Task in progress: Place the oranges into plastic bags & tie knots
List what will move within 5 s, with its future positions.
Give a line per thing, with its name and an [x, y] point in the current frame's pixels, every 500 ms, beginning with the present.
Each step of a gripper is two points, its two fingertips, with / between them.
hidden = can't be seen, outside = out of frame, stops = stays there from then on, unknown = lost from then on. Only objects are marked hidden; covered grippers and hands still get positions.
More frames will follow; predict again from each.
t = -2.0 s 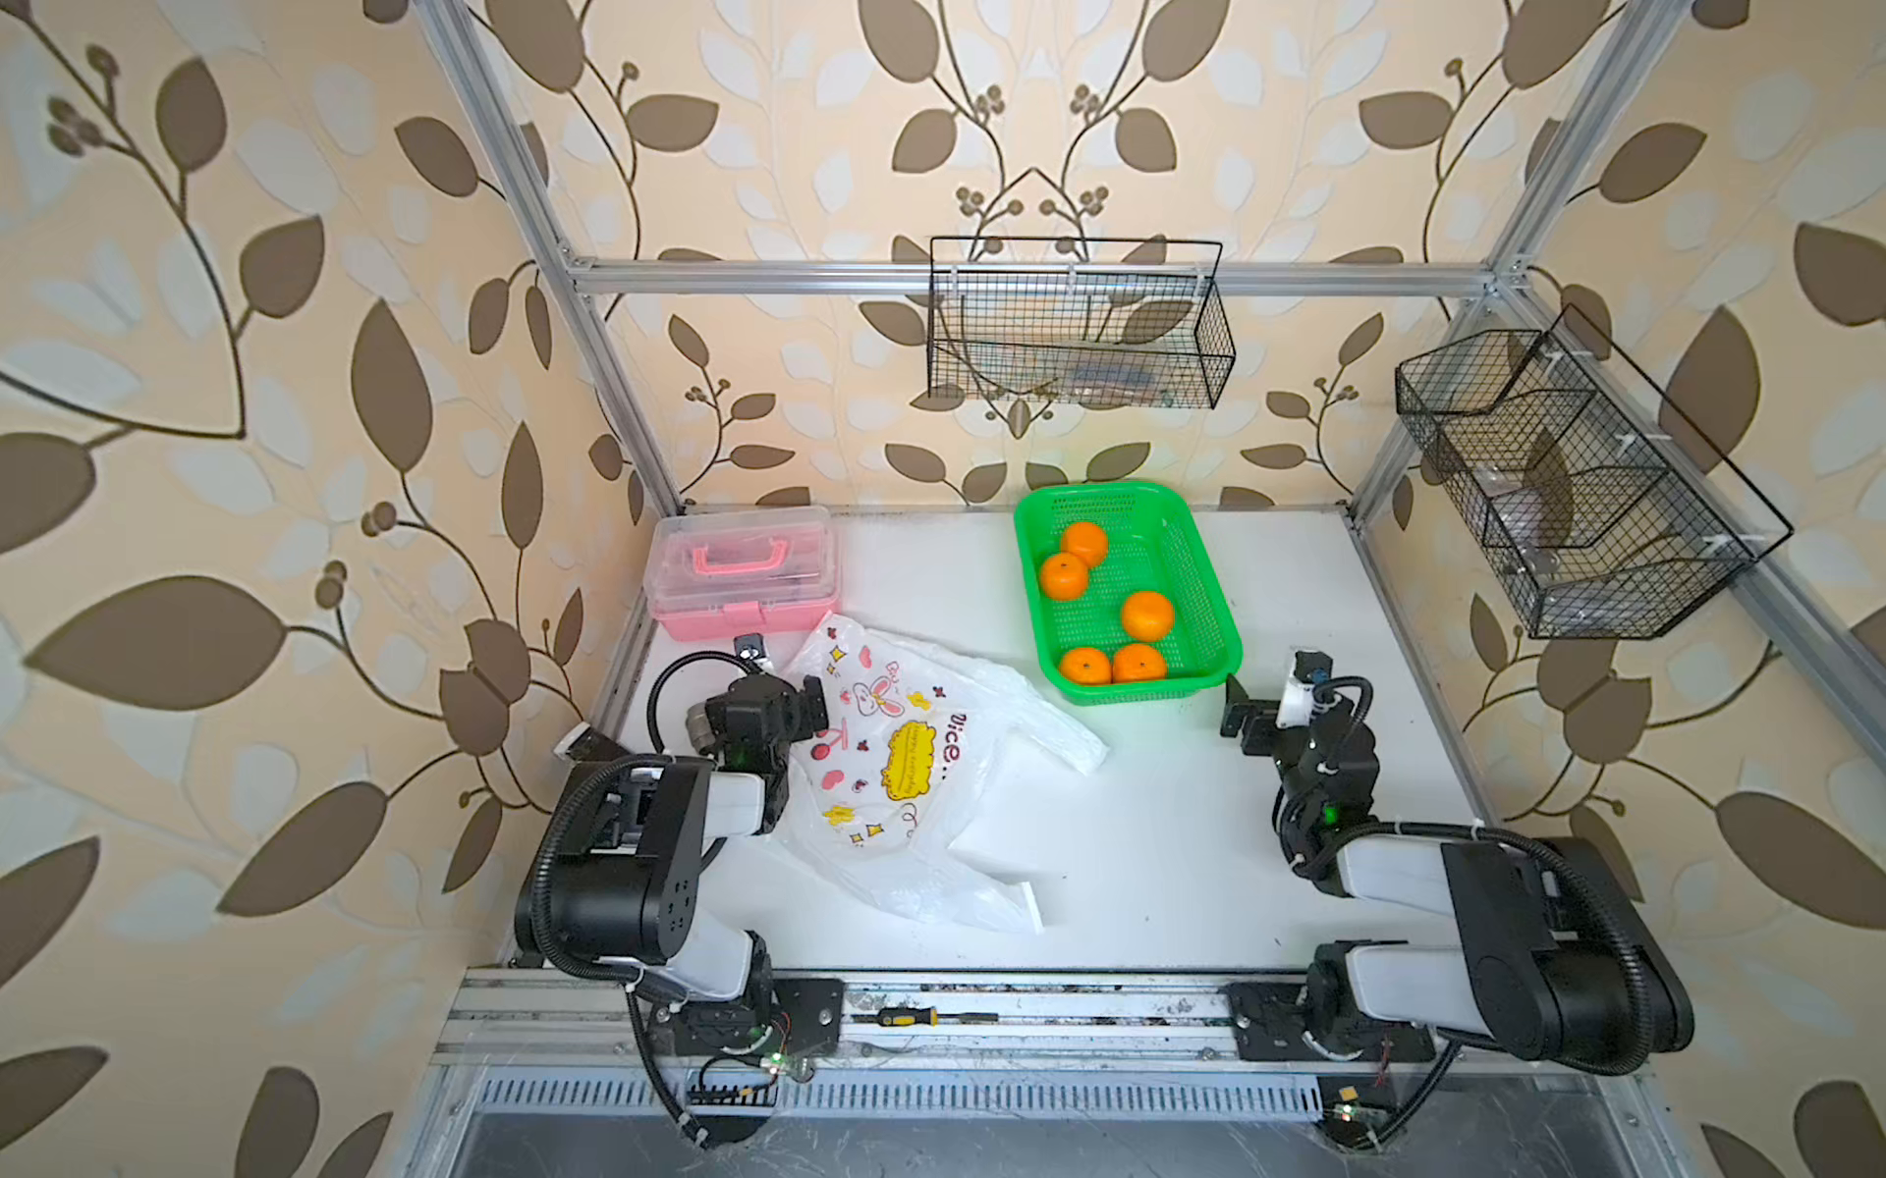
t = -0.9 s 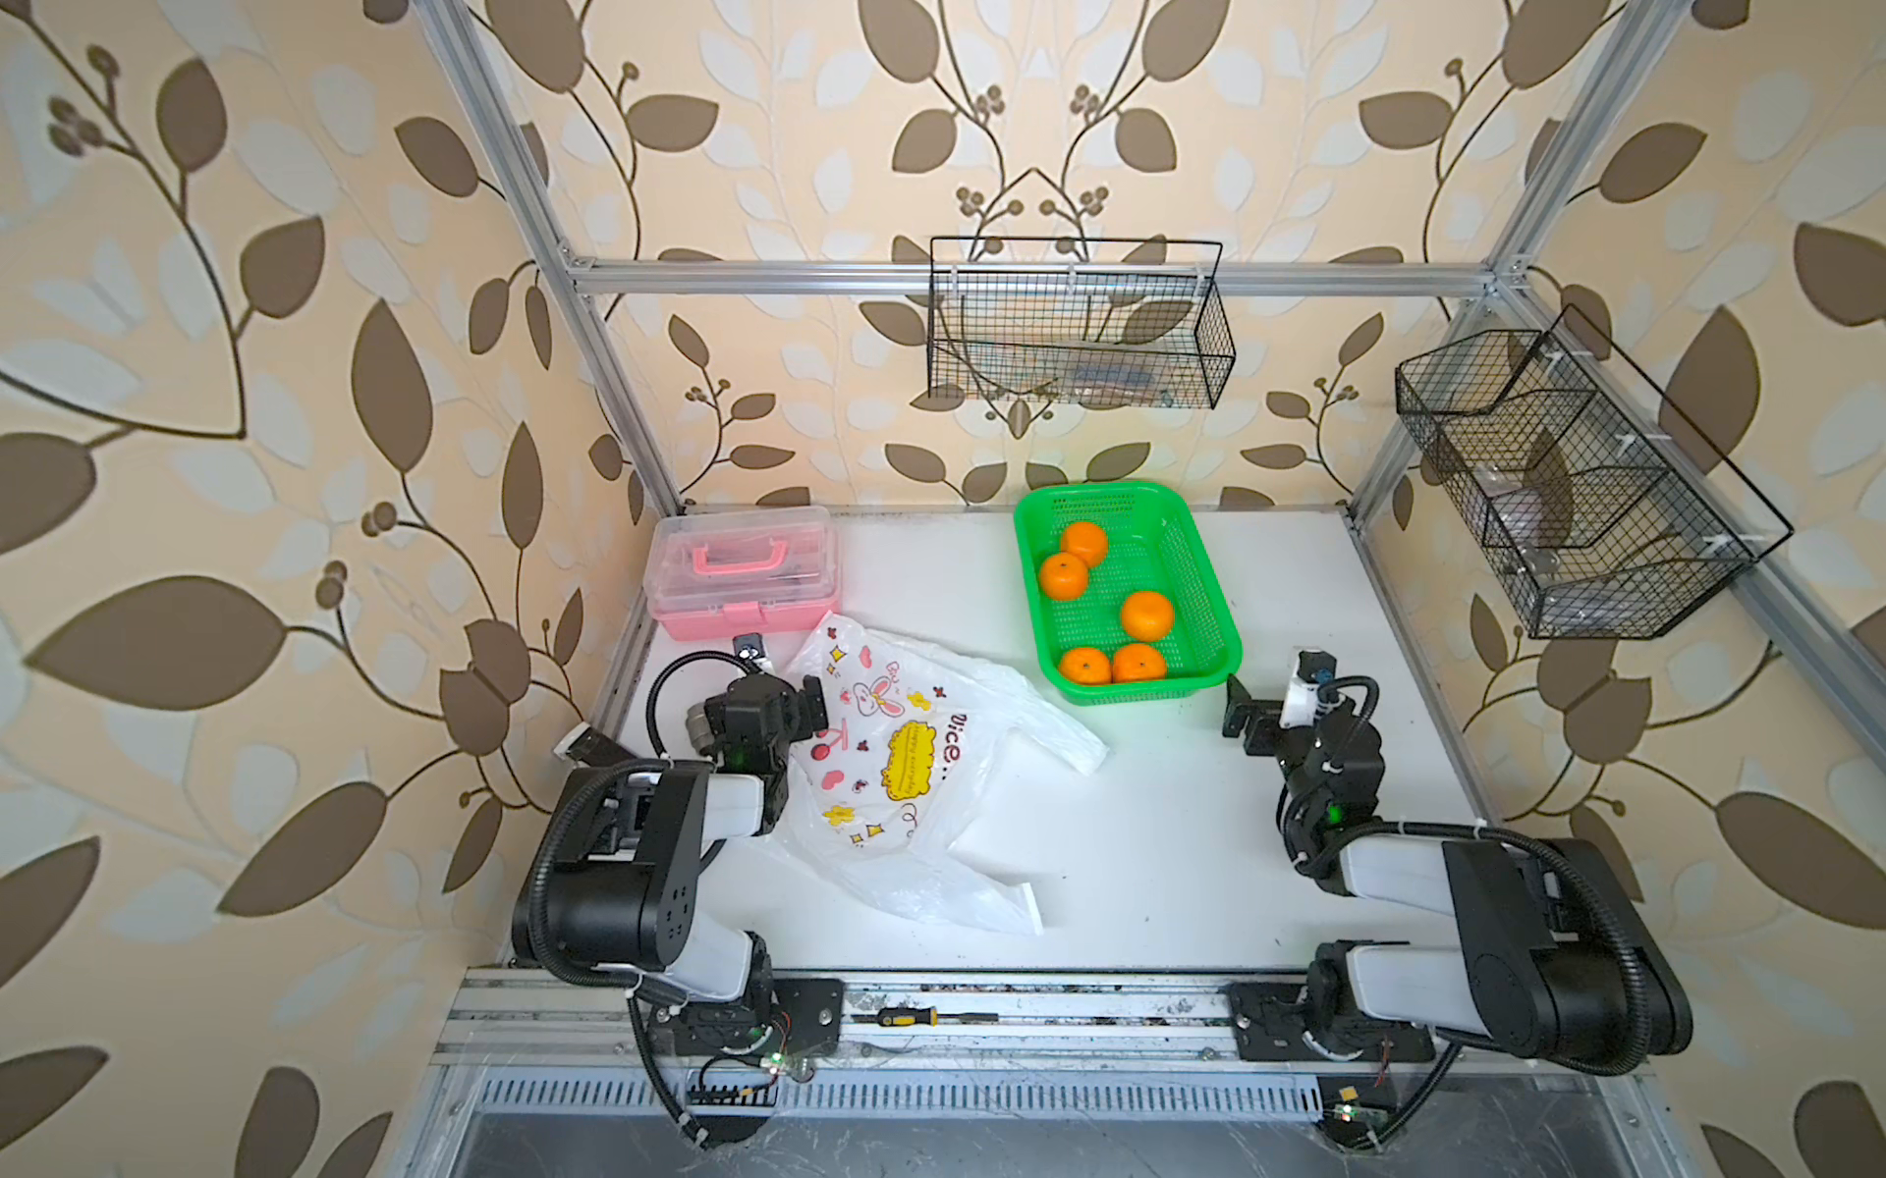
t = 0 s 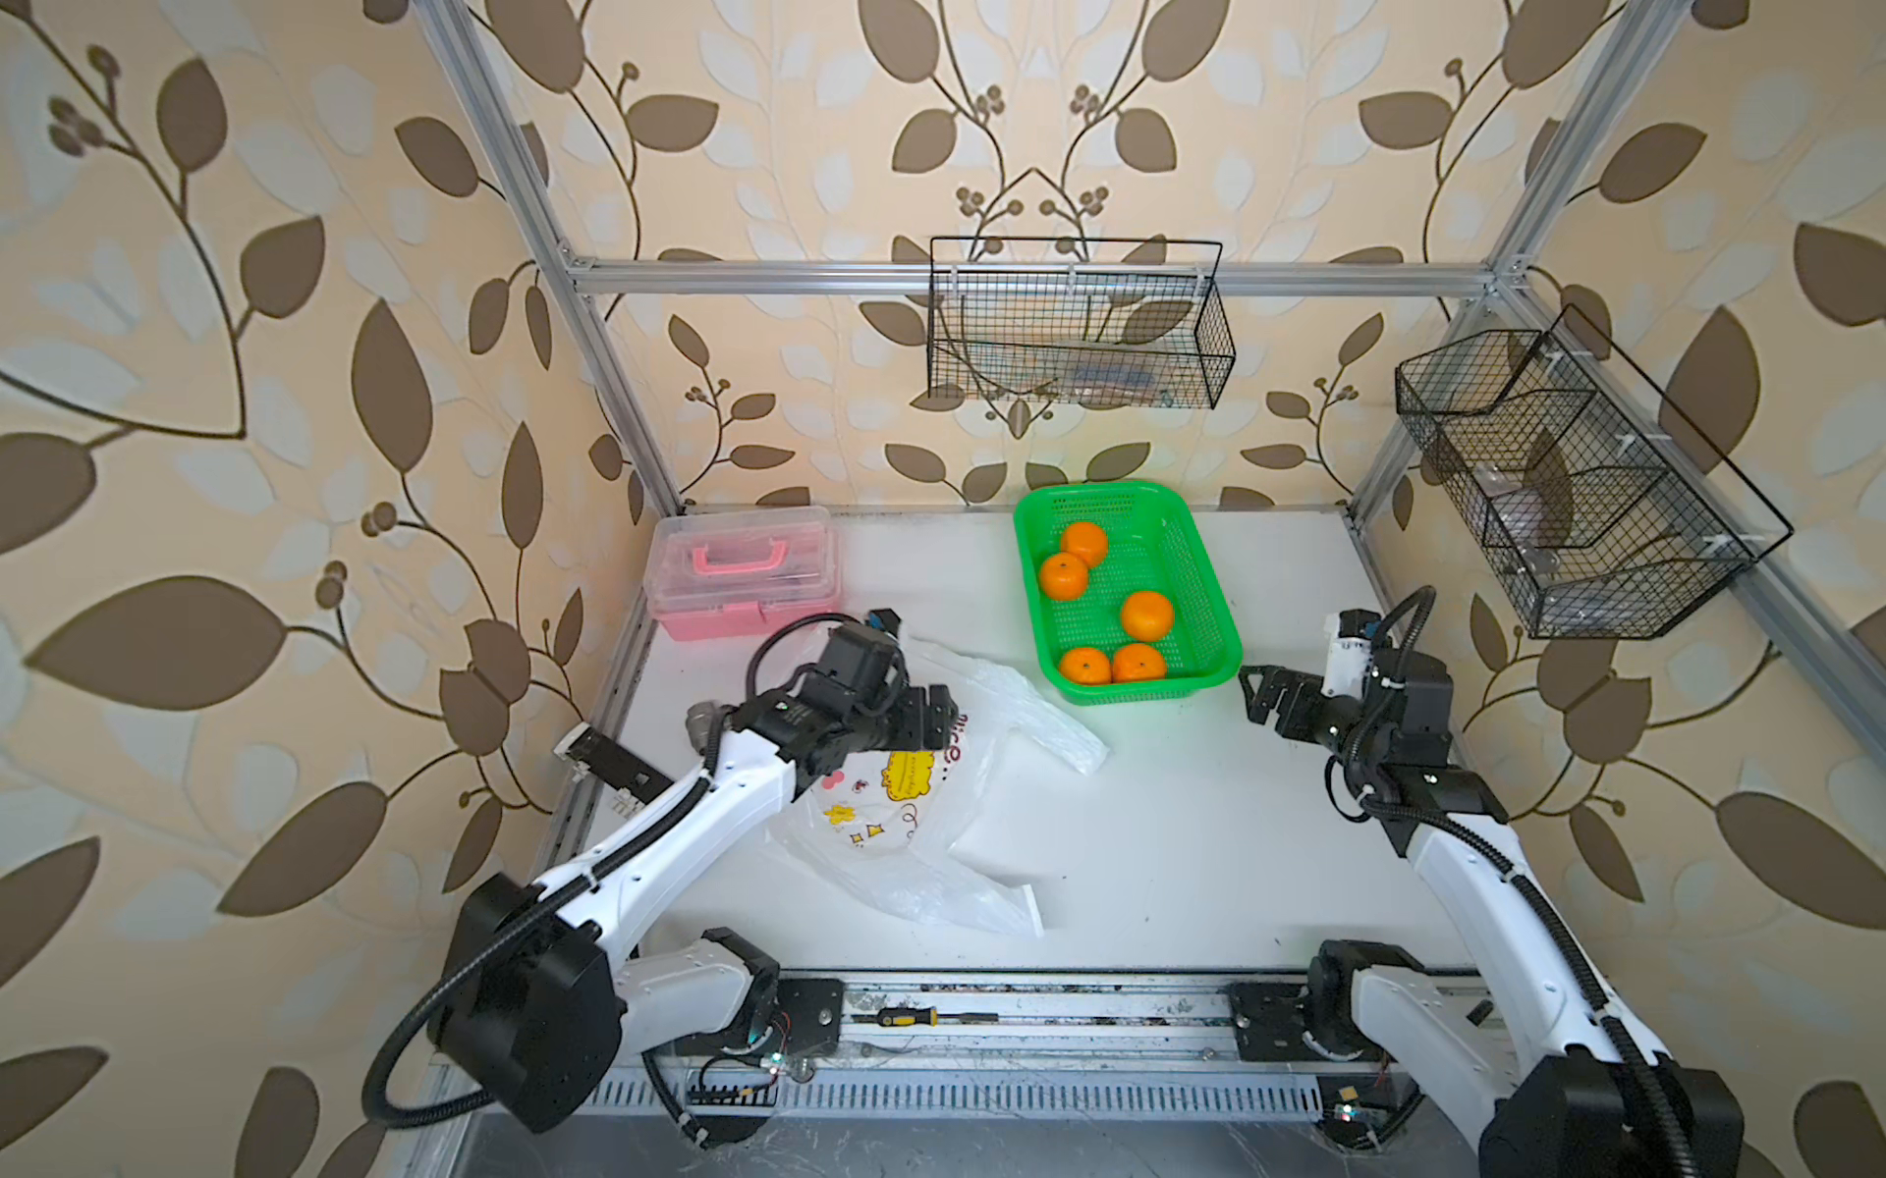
white printed plastic bag: [908, 766] [908, 766] [908, 763] [914, 759] [916, 740] [928, 736] stops
green plastic basket: [1126, 592] [1126, 592] [1126, 592] [1126, 592] [1149, 611] [1182, 639] stops
orange: [1146, 616] [1146, 616] [1146, 616] [1146, 616] [1170, 635] [1202, 660] [1202, 660] [1202, 663] [1208, 646] [1102, 633] [1004, 681]
orange: [1064, 577] [1064, 577] [1064, 577] [1064, 577] [1081, 597] [1111, 624] stops
orange: [1084, 545] [1084, 545] [1084, 545] [1084, 545] [1102, 562] [1126, 586] stops
orange: [1137, 666] [1137, 666] [1137, 666] [1137, 666] [1163, 689] [1202, 722] [1202, 722] [1202, 722] [1202, 722] [1202, 722] hidden
orange: [1084, 669] [1084, 669] [1084, 669] [1084, 669] [1110, 692] [1149, 724] stops
robot's left gripper: [888, 714]/[953, 713] [921, 774]/[972, 786] [938, 770]/[940, 770] [930, 703]/[932, 703] [910, 676]/[912, 676] [925, 663]/[927, 663] [932, 666]/[935, 665] [938, 663]/[941, 663] [942, 661]/[944, 661] stops
robot's right gripper: [1244, 672]/[1312, 687] [1243, 679]/[1312, 693] [1233, 682]/[1299, 697] [1206, 637]/[1267, 650] [1248, 677]/[1284, 689] [1274, 697]/[1331, 713] [1190, 656]/[1253, 662] [1177, 658]/[1232, 663] [1181, 645]/[1225, 648] [1089, 608]/[1130, 596] [980, 700]/[1017, 681]

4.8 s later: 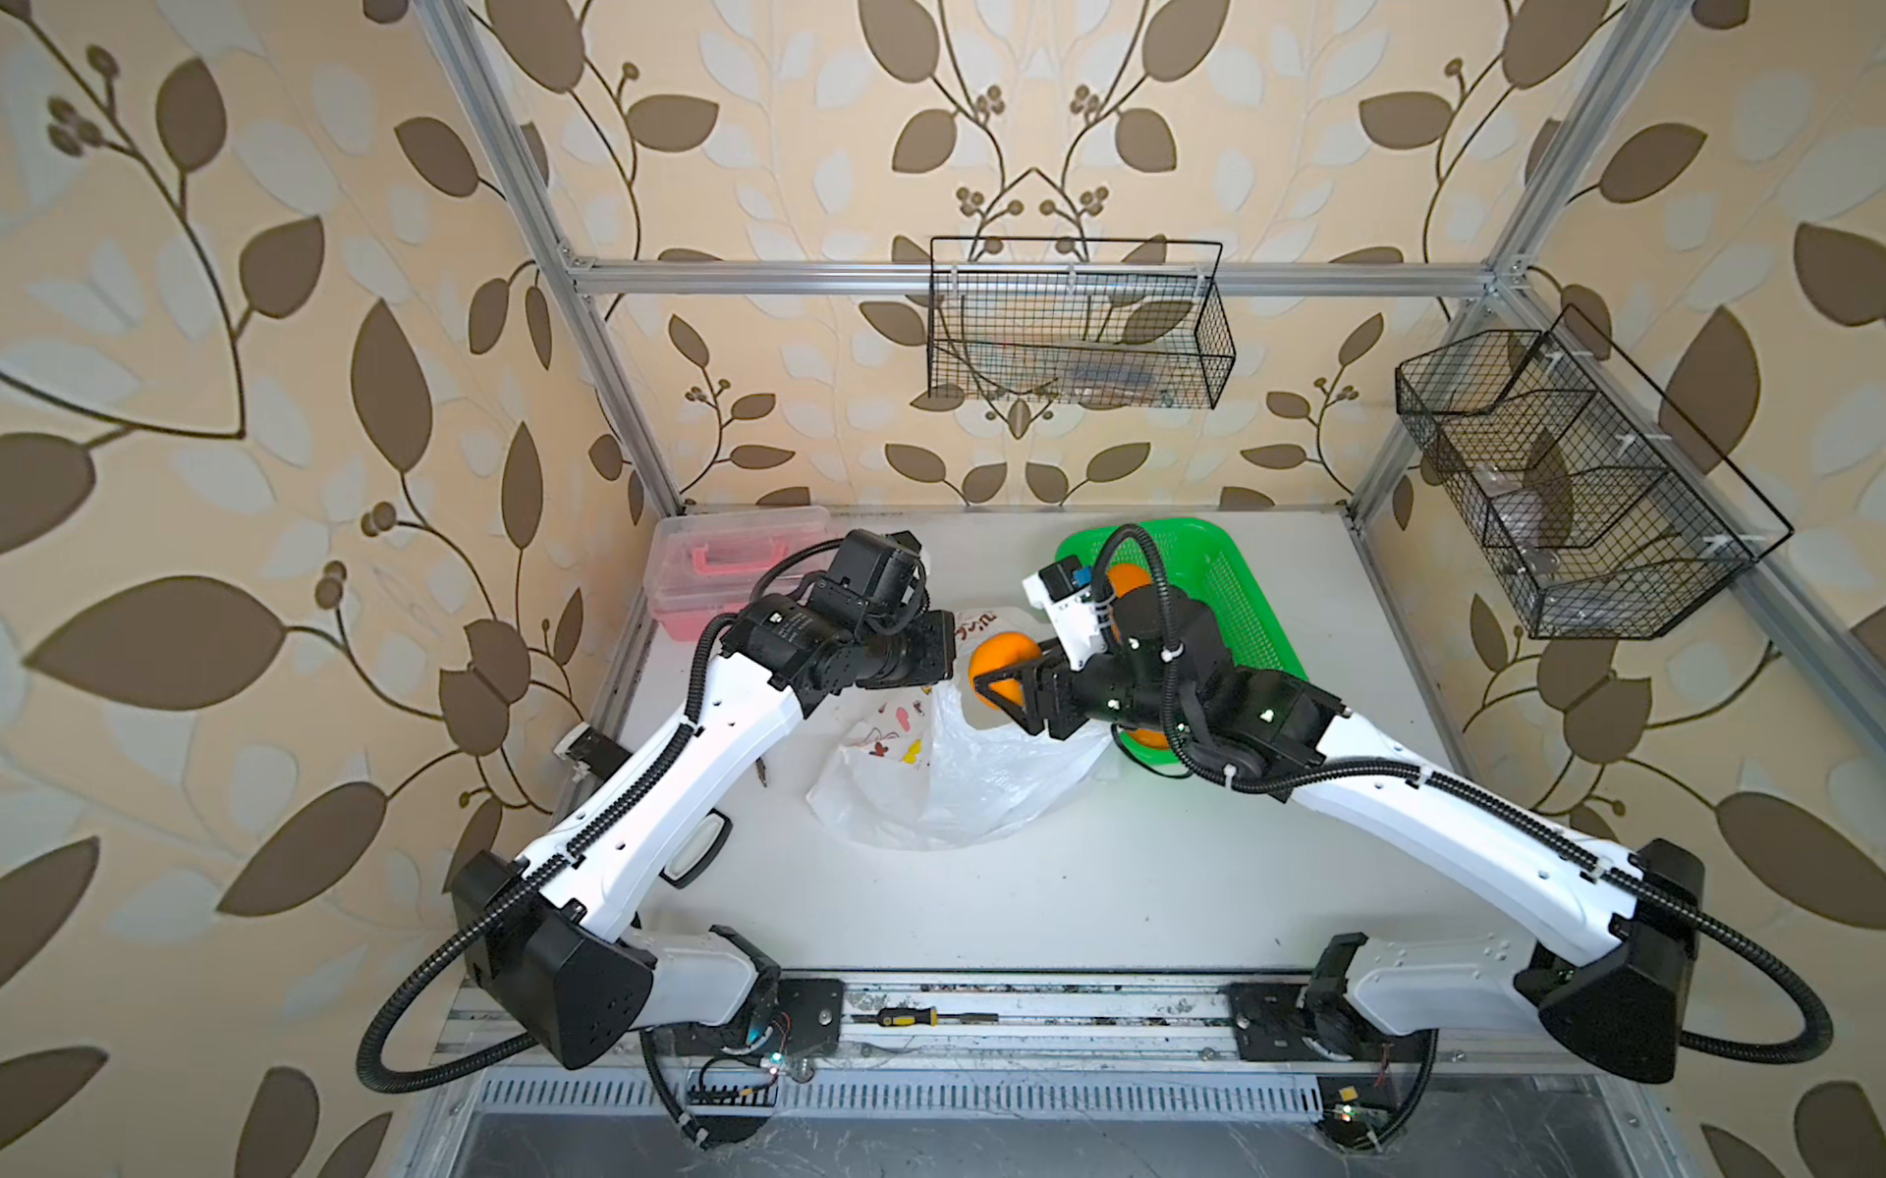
white printed plastic bag: [949, 733] [928, 724] [917, 727] [910, 735] [906, 739] [903, 737] [913, 729] [929, 725] stops
orange: [1005, 669] [1002, 701] hidden [1014, 763] [1014, 763] [1012, 763] hidden hidden hidden hidden hidden
robot's left gripper: [950, 656]/[952, 655] [961, 657]/[963, 656] [963, 654]/[965, 653] [926, 655]/[928, 654] stops
robot's right gripper: [981, 679]/[1017, 658] [978, 712]/[1018, 695] [973, 699]/[1023, 681] [1058, 647]/[1112, 629] [1084, 757]/[1130, 739] [1034, 734]/[1063, 718] [1051, 640]/[1053, 639] [1070, 678]/[1108, 660] [1175, 675]/[1228, 670] [1100, 614]/[1151, 623] [1087, 623]/[1140, 629]

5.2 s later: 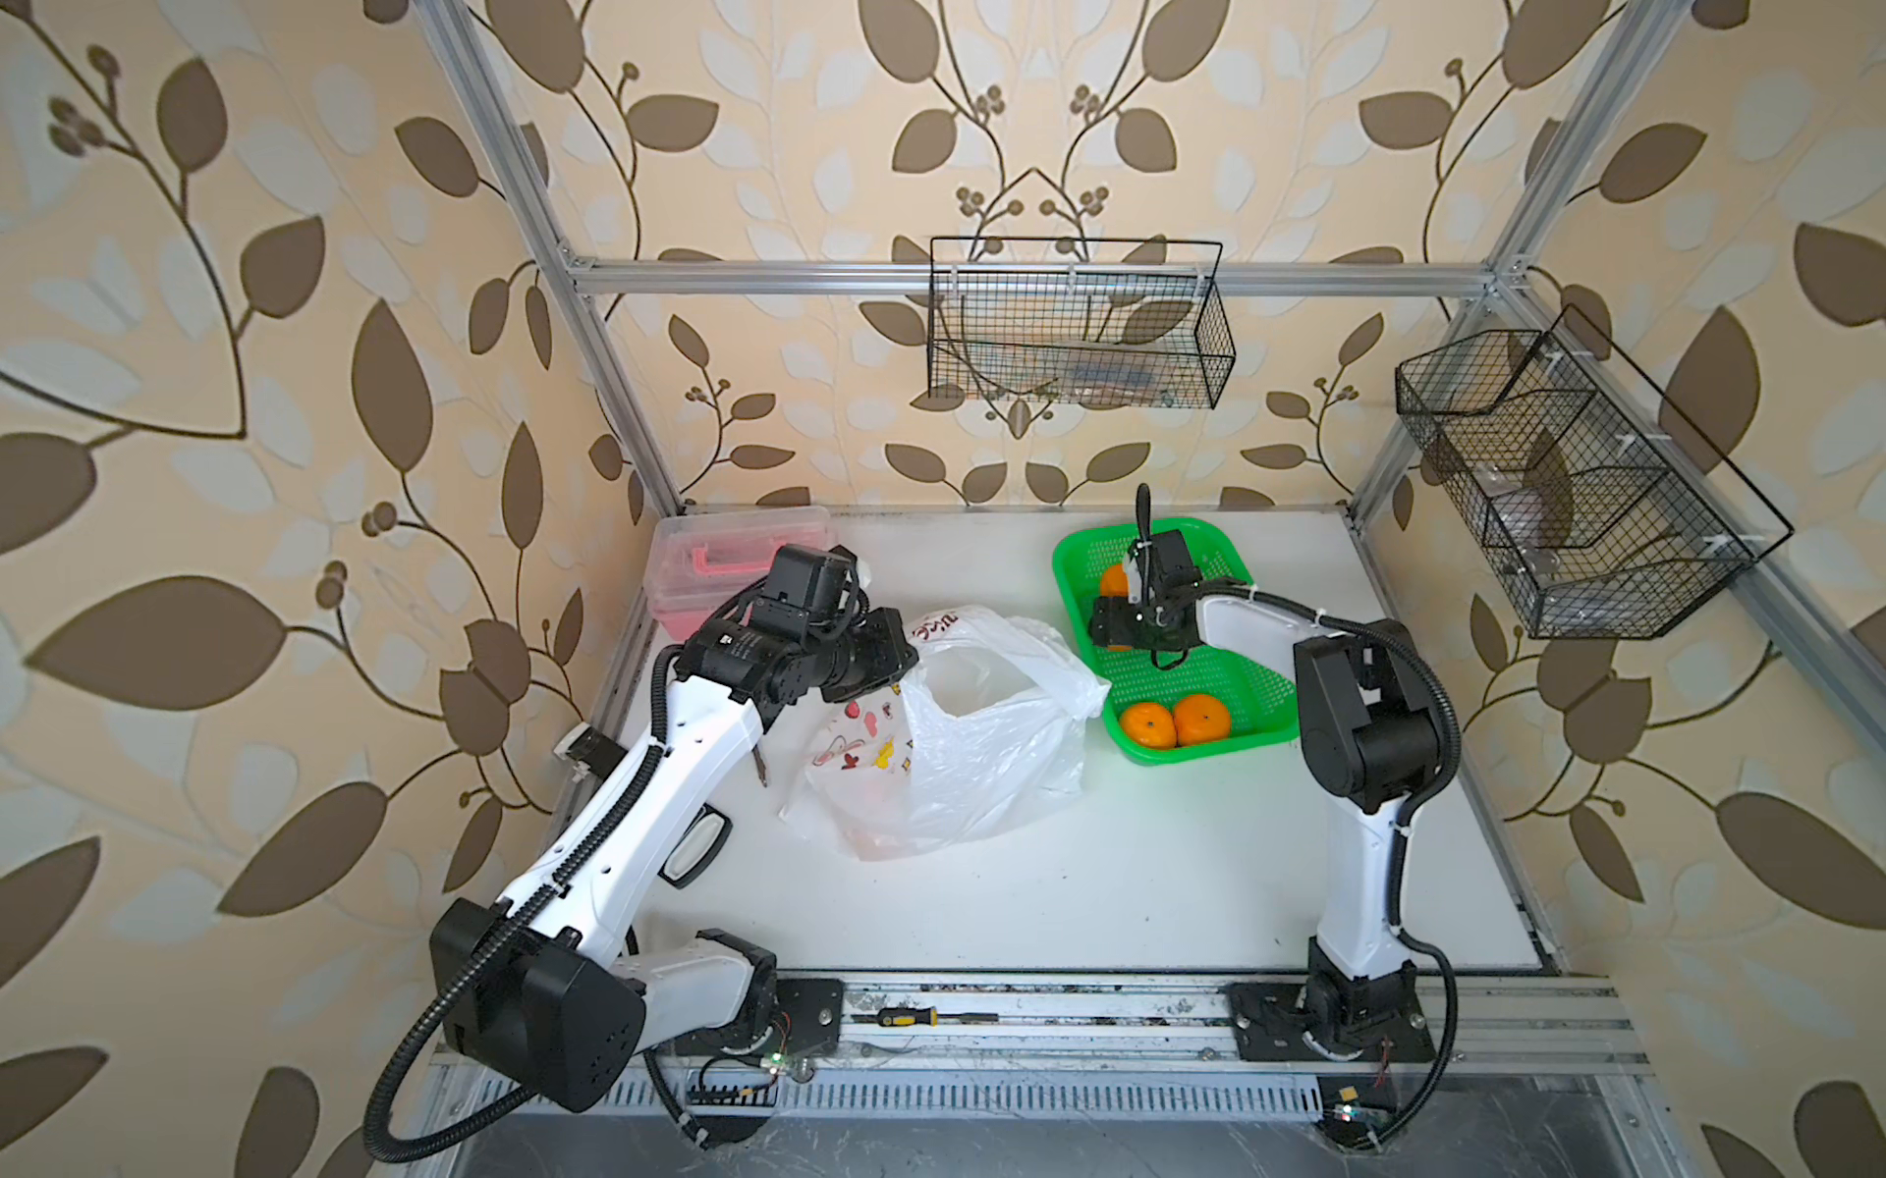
orange: [1111, 624] [1143, 621] [1083, 627] [1008, 654] hidden hidden hidden hidden hidden hidden hidden
orange: [1126, 586] [1126, 586] [1126, 586] [1126, 586] [1126, 586] [1126, 586] [1130, 590] [1138, 595] [1146, 601] [1088, 629] [987, 672]
robot's right gripper: [1094, 628]/[1143, 632] [1123, 625]/[1164, 626] [1059, 633]/[1100, 614] [950, 692]/[990, 671] [948, 669]/[1004, 645] [1093, 577]/[1152, 561] [1126, 620]/[1189, 621] [1099, 581]/[1158, 583] [1109, 584]/[1148, 586] [1092, 584]/[1135, 573] [957, 675]/[998, 654]

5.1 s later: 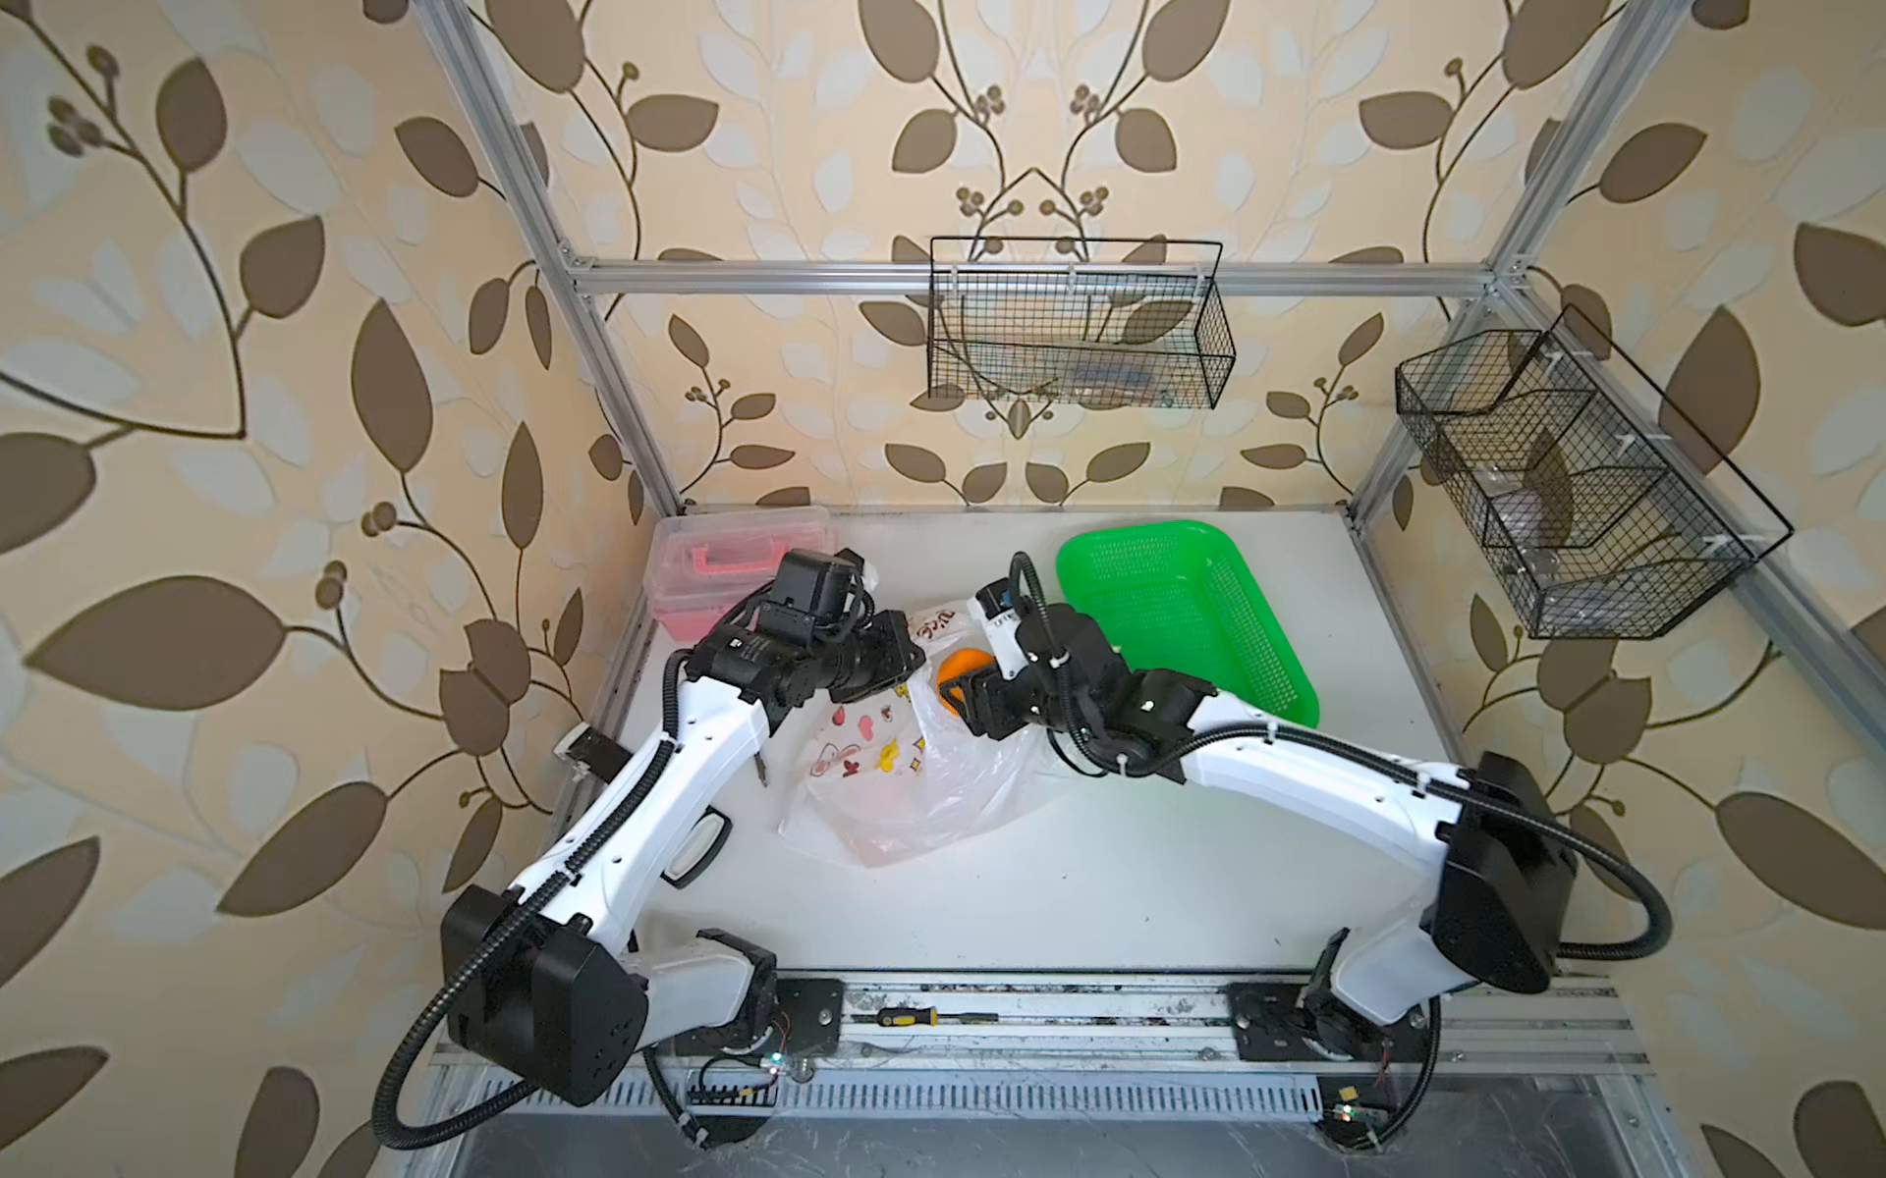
orange: [967, 680] [946, 663] stops
orange: hidden hidden [1202, 724] [1202, 724] [1204, 724] [1210, 710] [1202, 654] [1031, 667] [957, 673] stops
robot's right gripper: [945, 687]/[986, 666] [943, 666]/[1001, 639] [1143, 634]/[1211, 623] [1196, 705]/[1263, 697] [1189, 721]/[1246, 709] [1186, 735]/[1231, 726] [1177, 661]/[1219, 652] [981, 679]/[1014, 652] [927, 687]/[968, 663] [946, 662]/[997, 631] [1125, 639]/[1183, 625]

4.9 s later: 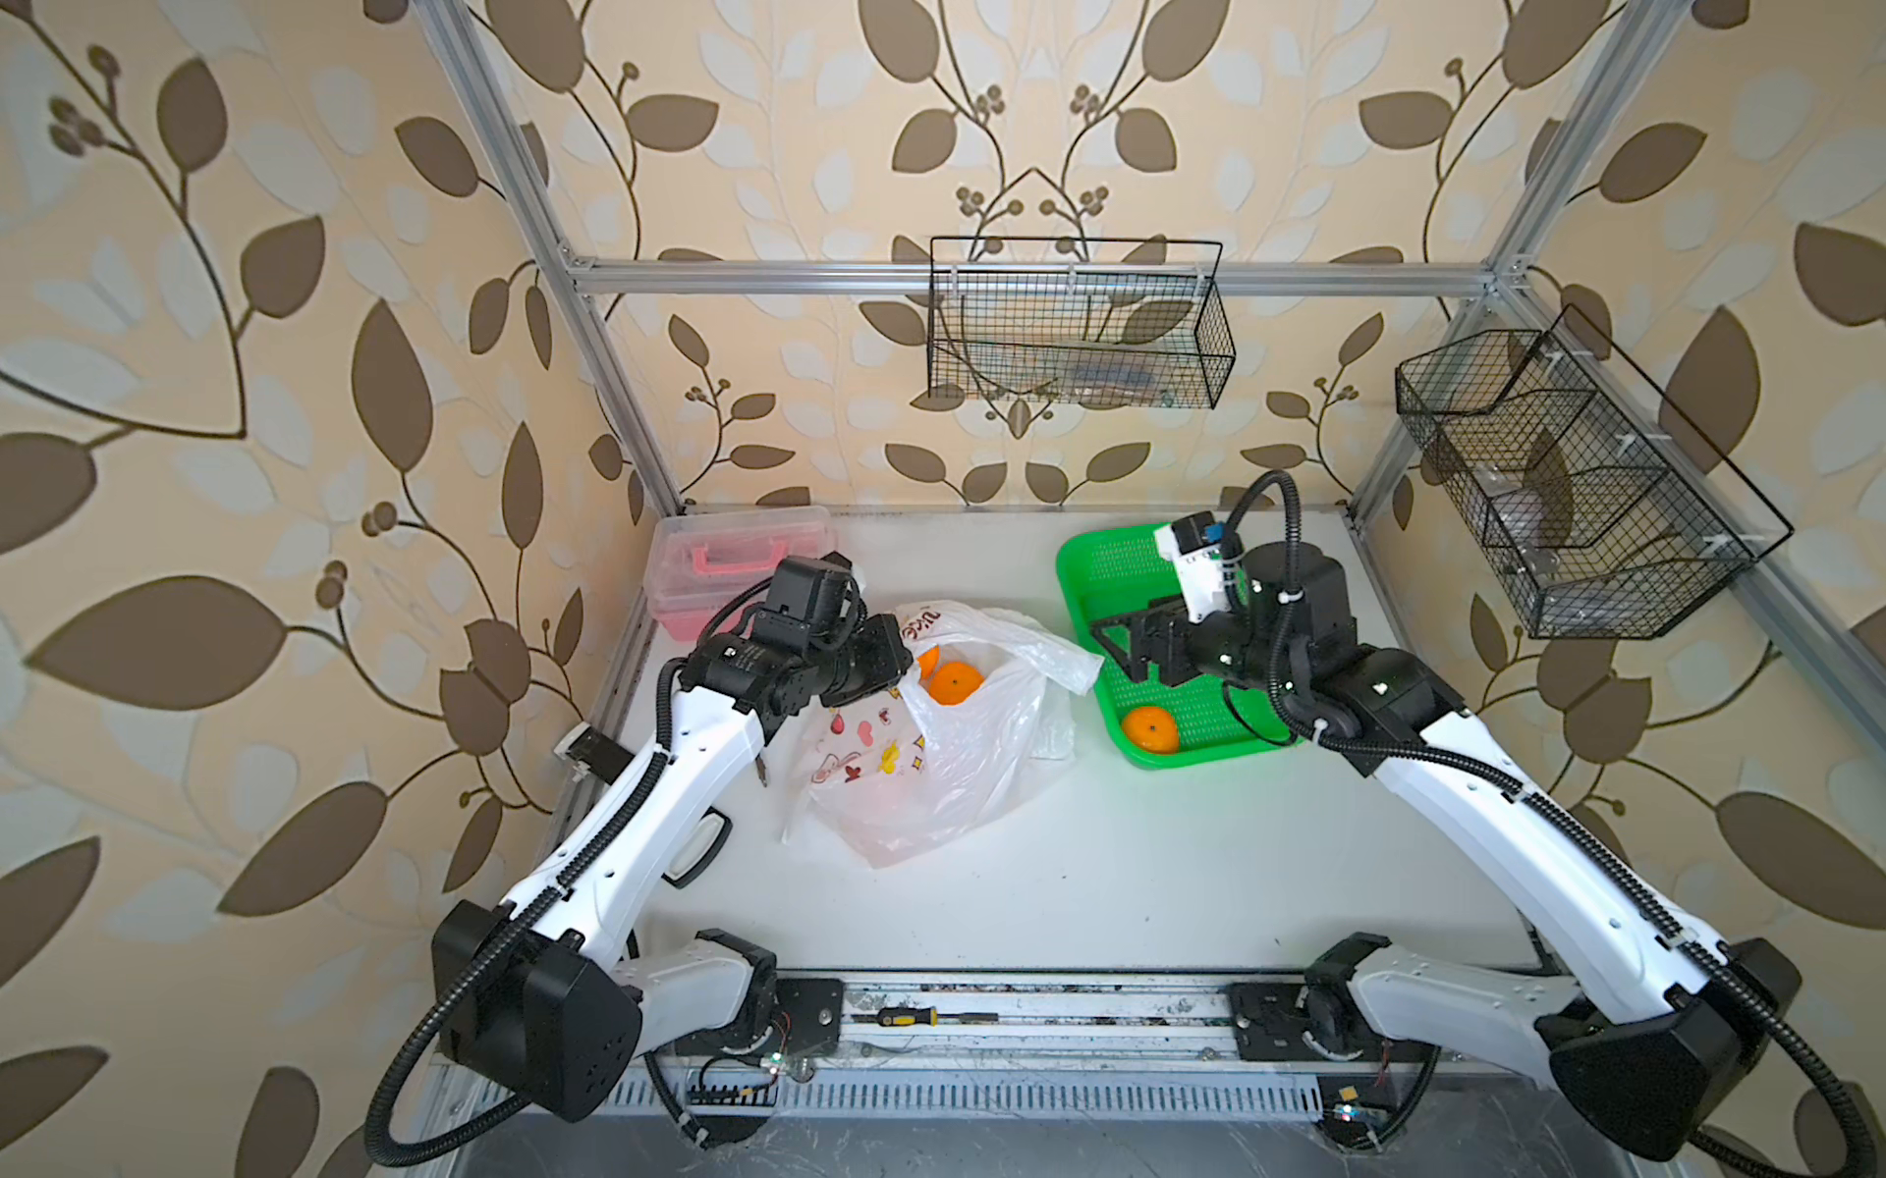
orange: [1149, 727] [1149, 727] [1158, 727] [1175, 718] [1169, 694] [1055, 669] [943, 680] [943, 683] [949, 687] [956, 692] [961, 701]
robot's left gripper: [908, 658]/[910, 657] [908, 659]/[910, 658] [907, 659]/[909, 659] [907, 660]/[908, 659] [906, 660]/[908, 659] [907, 660]/[909, 659] [905, 659]/[907, 658] [902, 657]/[903, 657] [902, 658]/[904, 657] [902, 658]/[904, 657] [885, 616]/[933, 605]
robot's right gripper: [1089, 629]/[1144, 610] [1150, 722]/[1211, 708] [1125, 731]/[1182, 713] [1132, 737]/[1175, 723] [1148, 682]/[1190, 672] [1018, 662]/[1052, 641] [913, 662]/[959, 641] [997, 610]/[1046, 565] [1089, 662]/[1130, 634] [1069, 649]/[1079, 648] [1084, 610]/[1086, 609]

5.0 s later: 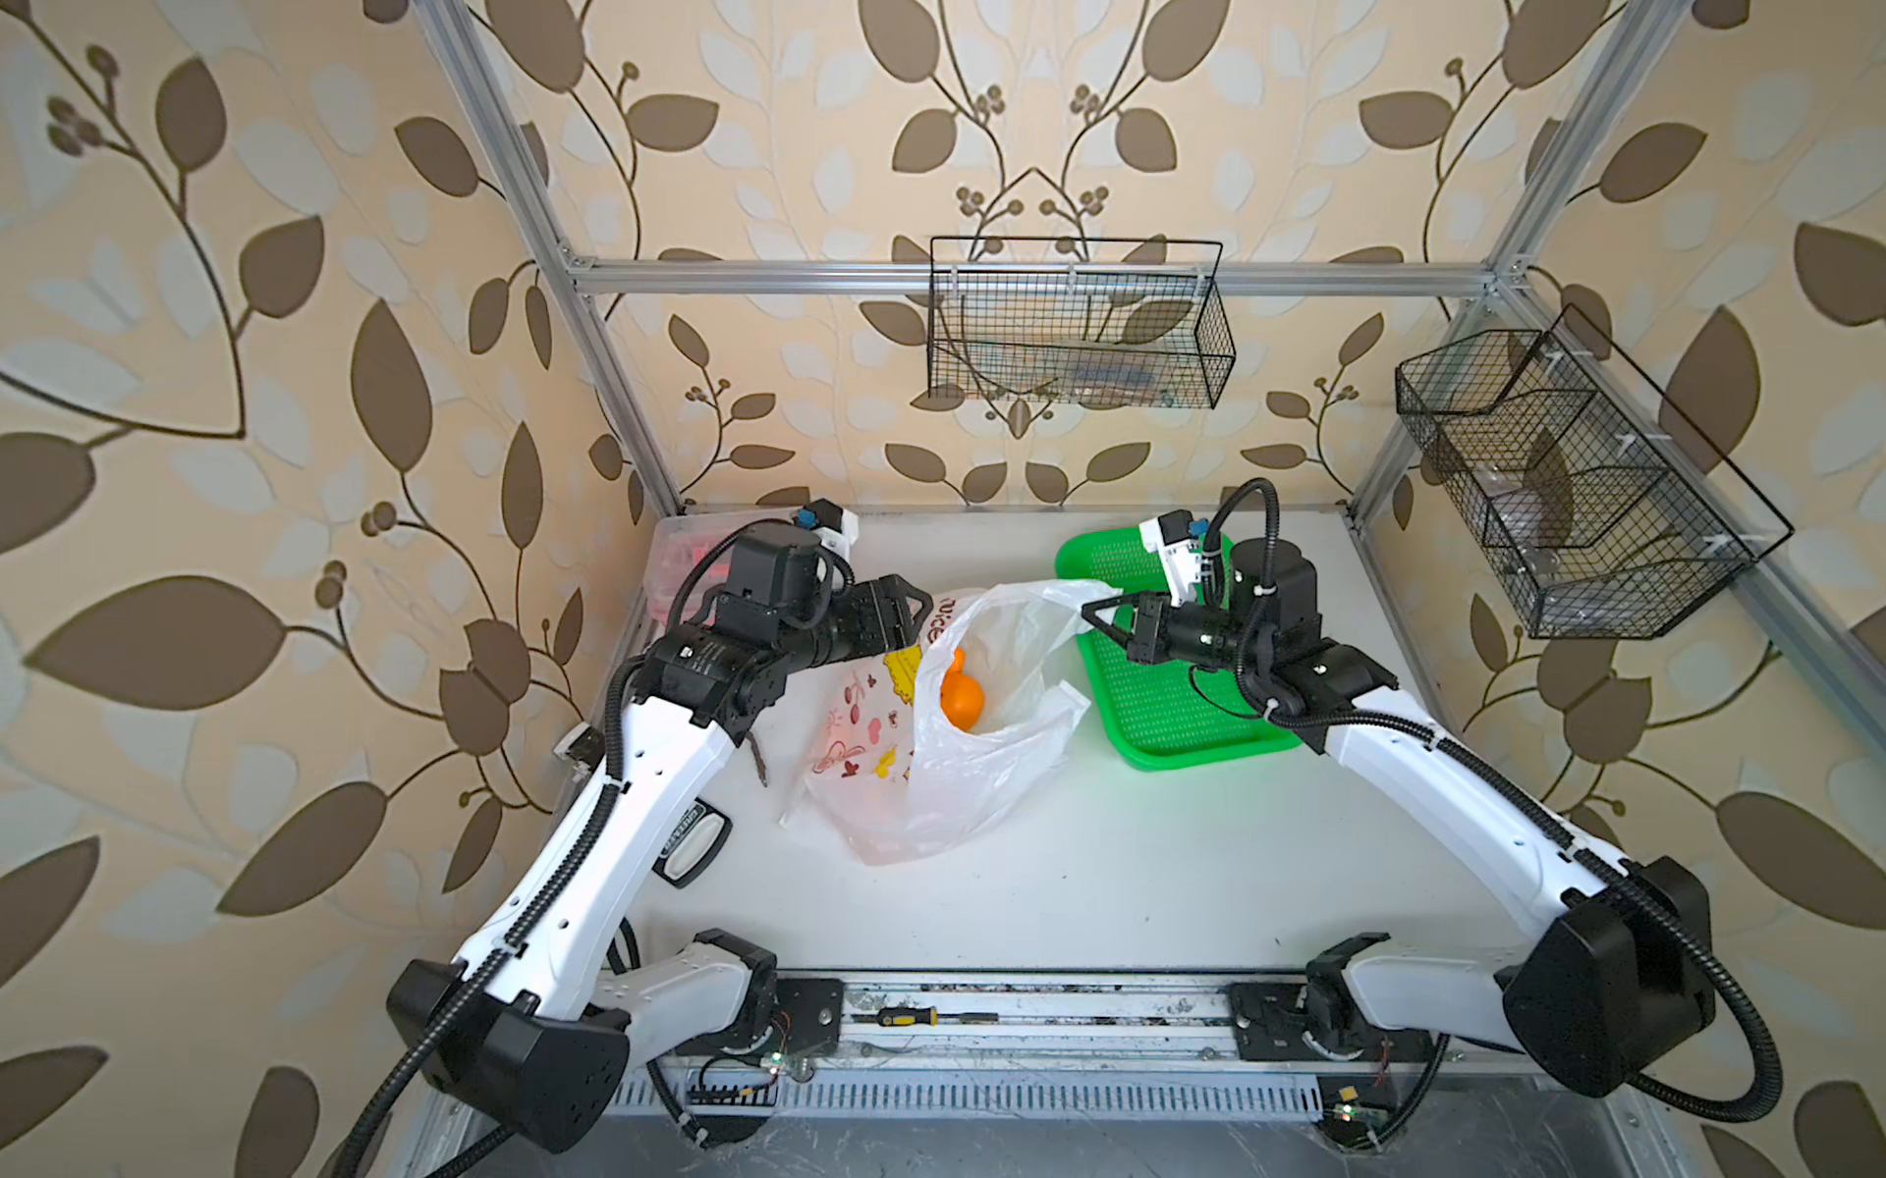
white printed plastic bag: [940, 722] [961, 729] [961, 722] [964, 716] [1008, 719] [1055, 702] [1091, 692] [1093, 701] [1086, 705] stops
robot's left gripper: [885, 616]/[933, 605] [1057, 714]/[1116, 774] [1089, 733]/[1145, 813] [1089, 757]/[1090, 760] [930, 592]/[933, 594] [933, 508]/[935, 509] [989, 530]/[991, 531] [1009, 550]/[1011, 551] [1031, 577]/[1032, 578] [1022, 559]/[1043, 591] [965, 601]/[1006, 653]
robot's right gripper: [1084, 610]/[1086, 609] [1091, 595]/[1092, 595] [1093, 594]/[1094, 594] [1108, 586]/[1109, 586] [1222, 565]/[1224, 566] [1275, 554]/[1277, 554] [1241, 567]/[1261, 567] [1222, 618]/[1250, 573] [995, 654]/[1016, 589] [982, 617]/[983, 614] [982, 613]/[982, 611]

